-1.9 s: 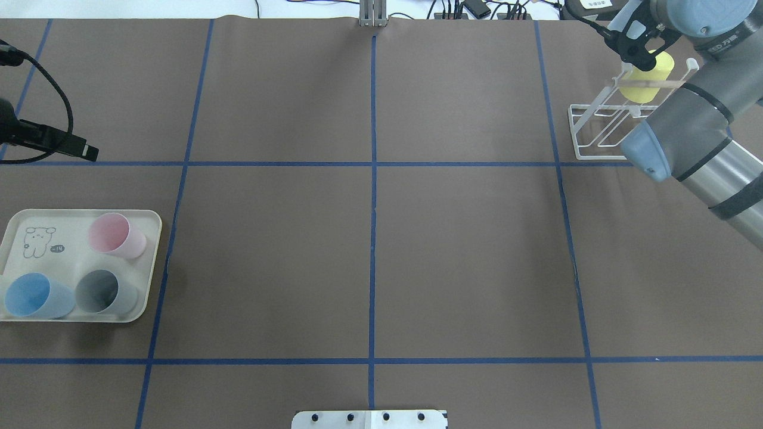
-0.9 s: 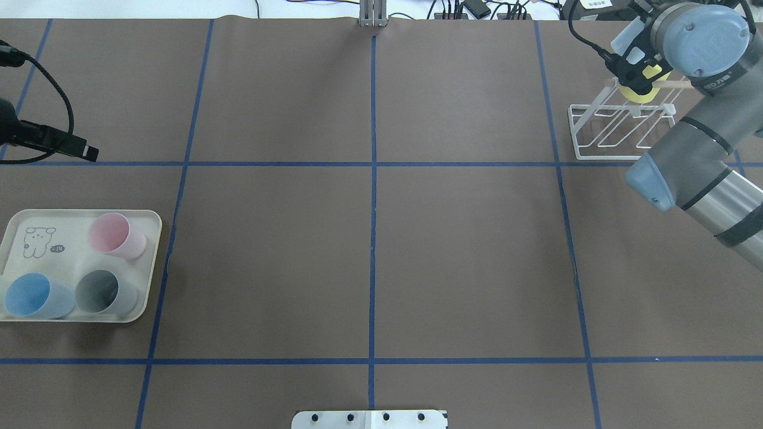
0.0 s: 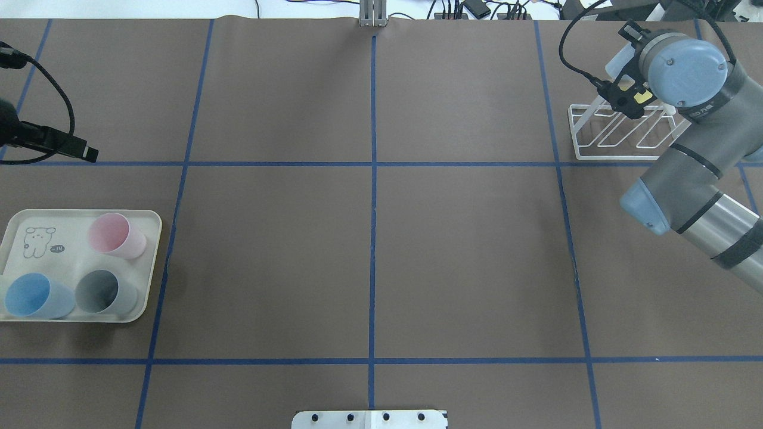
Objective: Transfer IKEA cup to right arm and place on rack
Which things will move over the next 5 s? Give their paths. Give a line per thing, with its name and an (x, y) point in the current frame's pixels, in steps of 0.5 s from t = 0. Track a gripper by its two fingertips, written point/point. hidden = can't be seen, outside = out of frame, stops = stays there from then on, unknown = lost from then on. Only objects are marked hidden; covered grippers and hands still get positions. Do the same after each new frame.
light blue cup: (625, 62) (622, 66) (619, 71) (615, 76) stops
robot's left gripper: (51, 147)/(94, 156) (51, 147)/(94, 156) (51, 147)/(93, 156) (51, 147)/(93, 156) (47, 146)/(90, 156) (24, 155)/(69, 165) (42, 184)/(86, 190) (65, 216)/(108, 220) (81, 228)/(100, 230) (87, 231)/(98, 232) (91, 230)/(92, 231)
robot's right gripper: (659, 55)/(634, 36) (656, 59)/(630, 40) (657, 62)/(626, 41) (646, 54)/(614, 30) (607, 65)/(592, 26) (548, 108)/(559, 58) (490, 151)/(516, 108) (474, 168)/(501, 128) (474, 171)/(501, 131) stops

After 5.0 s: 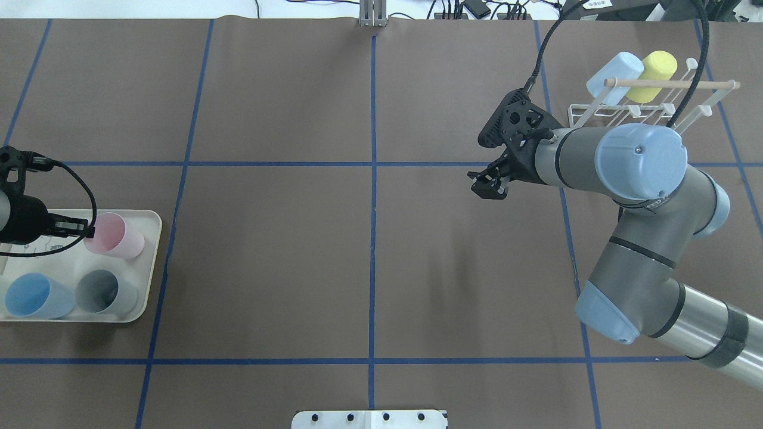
pink cup: (113, 235) (144, 215) (175, 195) (216, 181) (310, 203) (364, 223) (378, 236) stops
robot's left gripper: (91, 230)/(91, 230) (73, 212)/(74, 213) (98, 189)/(99, 189) (190, 184)/(191, 184) (294, 211)/(295, 211) (336, 232)/(337, 232) (350, 243)/(351, 242) (356, 241)/(357, 240) (356, 241)/(357, 240) (356, 241)/(356, 240) (349, 240)/(360, 232)
robot's right gripper: (472, 176)/(499, 136) (451, 195)/(475, 154) (418, 222)/(438, 179) (394, 246)/(413, 201) (387, 257)/(405, 211) (387, 261)/(405, 215) (386, 264)/(404, 217) (384, 267)/(401, 220) (381, 266)/(397, 222) (379, 261)/(392, 227) (378, 261)/(391, 227)

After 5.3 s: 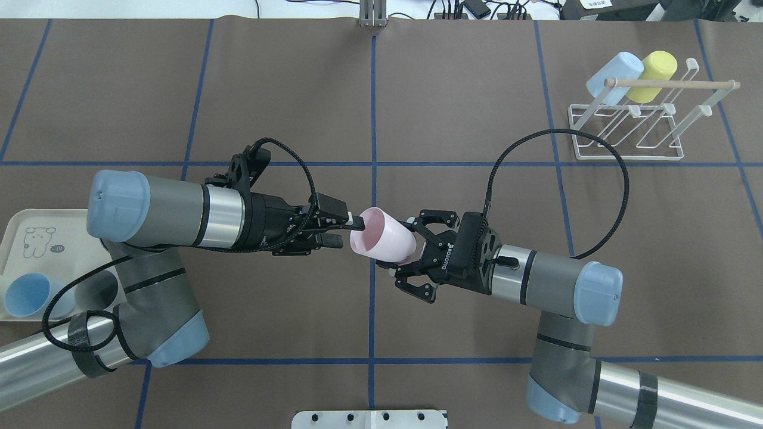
pink cup: (383, 236) (405, 215) (432, 183) (478, 139) (562, 73) (615, 32) hidden hidden (707, 17) (708, 35) (705, 44)
robot's left gripper: (330, 233)/(354, 213) (285, 209)/(319, 190) (222, 202)/(263, 196) (131, 184)/(173, 186) (76, 171)/(118, 177) stops
robot's right gripper: (381, 258)/(394, 224) (400, 239)/(413, 207) (430, 205)/(441, 174) (489, 158)/(493, 122) (584, 81)/(576, 41) (680, 18)/outside outside (739, 0)/outside (741, 17)/outside (743, 28)/(713, 11) (742, 34)/(712, 18)

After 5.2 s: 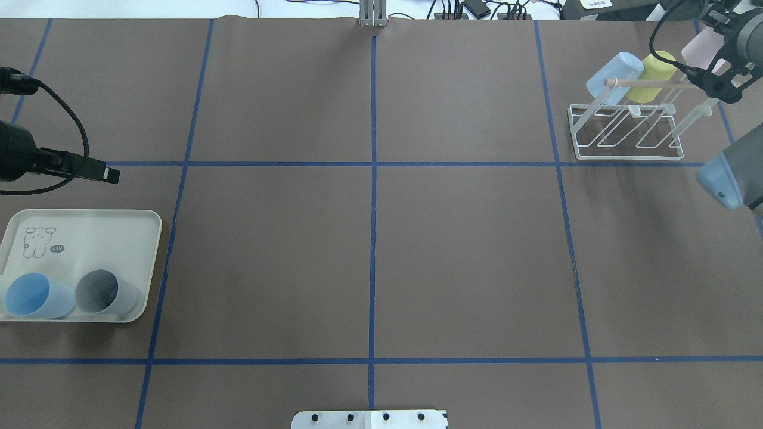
pink cup: (703, 46) (699, 52) (696, 56) (694, 59) (692, 60) (691, 61) (691, 61) (691, 61) (687, 65) (682, 76) (681, 77)
robot's right gripper: (739, 37)/(709, 21) (735, 41)/(705, 25) (733, 44)/(703, 29) (728, 48)/(698, 33) (726, 49)/(696, 34) (726, 49)/(696, 34) (726, 49)/(696, 34) (726, 49)/(696, 35) (726, 51)/(694, 35) (726, 50)/(692, 33) (731, 24)/outside

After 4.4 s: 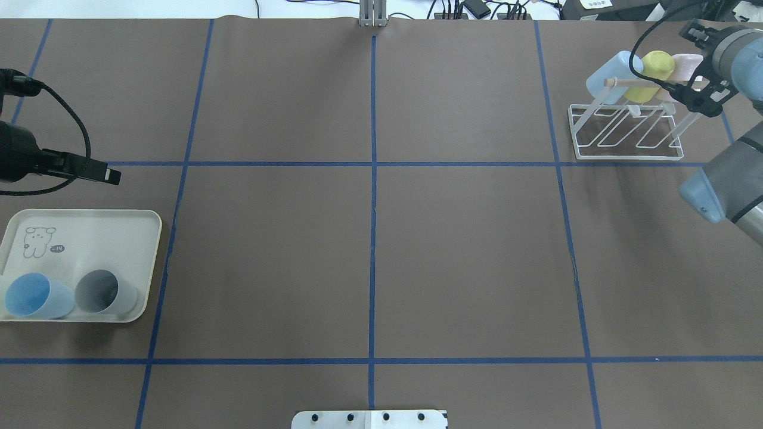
robot's left gripper: (76, 172)/(117, 178) (76, 172)/(117, 178) (72, 170)/(114, 177) (32, 170)/(75, 182) outside/(36, 203) outside outside outside outside outside outside
robot's right gripper: (726, 50)/(692, 34) (729, 27)/(688, 5) (723, 25)/outside (686, 59)/(695, 4) (630, 94)/(657, 46) (594, 140)/(619, 96) (566, 170)/(590, 130) (564, 176)/(587, 135) stops

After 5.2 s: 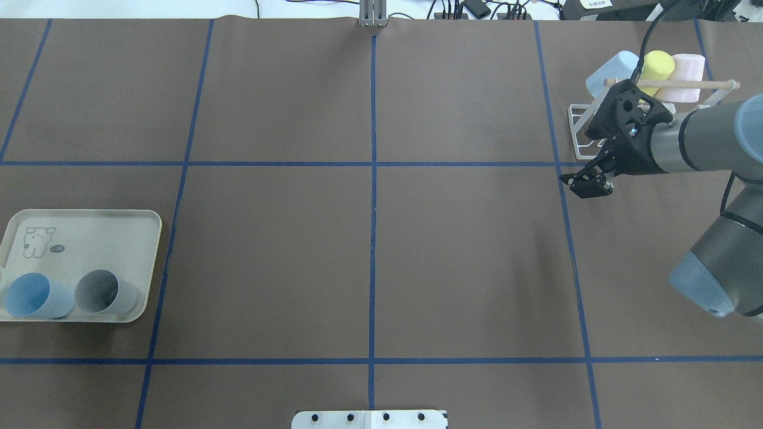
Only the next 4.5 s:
cream white cup: hidden (6, 258) (39, 195) (71, 133) (188, 134) (309, 149) (348, 172) (373, 189) (379, 198) (384, 202)
robot's left gripper: outside outside outside (31, 124)/(32, 123) (166, 132)/(167, 131) (285, 158)/(286, 157) (335, 180)/(336, 180) (345, 199)/(346, 198) (354, 206)/(355, 206) (357, 209)/(358, 208)
robot's right gripper: (563, 179)/(585, 139) (549, 188)/(570, 147) (508, 196)/(529, 157) (454, 212)/(475, 171) (417, 225)/(436, 182) (401, 231)/(418, 187) (389, 234)/(406, 189) (386, 235)/(403, 190) stops

